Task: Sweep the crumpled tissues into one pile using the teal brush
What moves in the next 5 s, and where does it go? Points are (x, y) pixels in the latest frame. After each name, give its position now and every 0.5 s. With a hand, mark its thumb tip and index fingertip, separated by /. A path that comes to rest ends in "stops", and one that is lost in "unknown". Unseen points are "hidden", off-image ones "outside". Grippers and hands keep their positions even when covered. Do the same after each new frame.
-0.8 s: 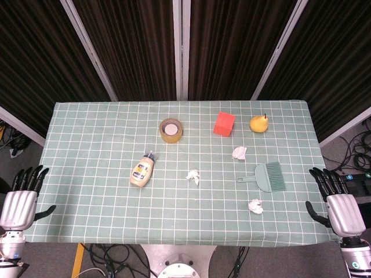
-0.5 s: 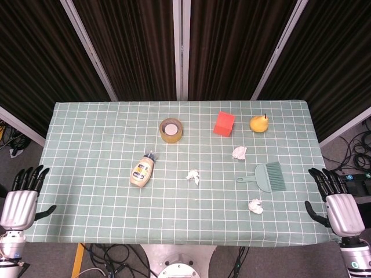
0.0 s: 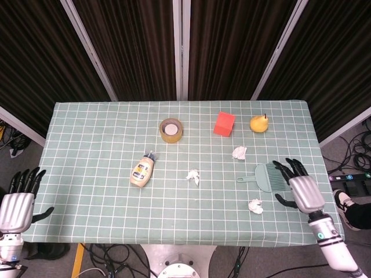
teal brush: (265, 177) (265, 177) (265, 177) (265, 177) (264, 171) (256, 155) (232, 157) (208, 169) (222, 171) (262, 189) (252, 202)
crumpled white tissue: (239, 153) (239, 153) (239, 153) (239, 153) (239, 153) (239, 153) (222, 162) (199, 175) stops
right robot hand: (276, 195)/(273, 161) (261, 188)/(255, 165) (250, 183)/(242, 168) (246, 181)/(240, 170) (247, 176)/(242, 166) (241, 161)/(237, 152) (219, 160)/(216, 152) (200, 170)/(196, 161) (215, 173)/(213, 164) (253, 189)/(253, 181) (244, 199)/(244, 190)

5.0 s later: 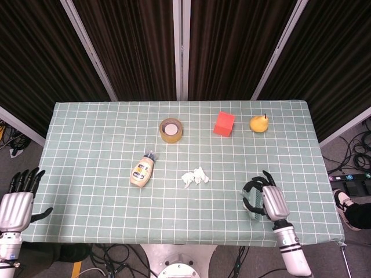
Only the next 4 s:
teal brush: (252, 202) (225, 180) (212, 170) (212, 176) (208, 180) (210, 172) (252, 169) (263, 176) (263, 178)
crumpled white tissue: (250, 204) (221, 195) (208, 191) (207, 191) (204, 190) (199, 188) (202, 189) stops
left robot hand: (52, 209)/(45, 170) (51, 210)/(43, 171) (50, 210)/(42, 172) (52, 210)/(44, 172) (52, 210)/(44, 172) (53, 211)/(45, 172) (55, 210)/(48, 172) (56, 210)/(49, 172) (58, 208)/(53, 170)
right robot hand: (244, 199)/(244, 190) (216, 178)/(216, 170) (205, 167)/(205, 159) (202, 176)/(202, 167) (197, 181)/(196, 172) (199, 173)/(198, 164) (237, 172)/(235, 163) (252, 178)/(244, 162) (283, 178)/(278, 153)

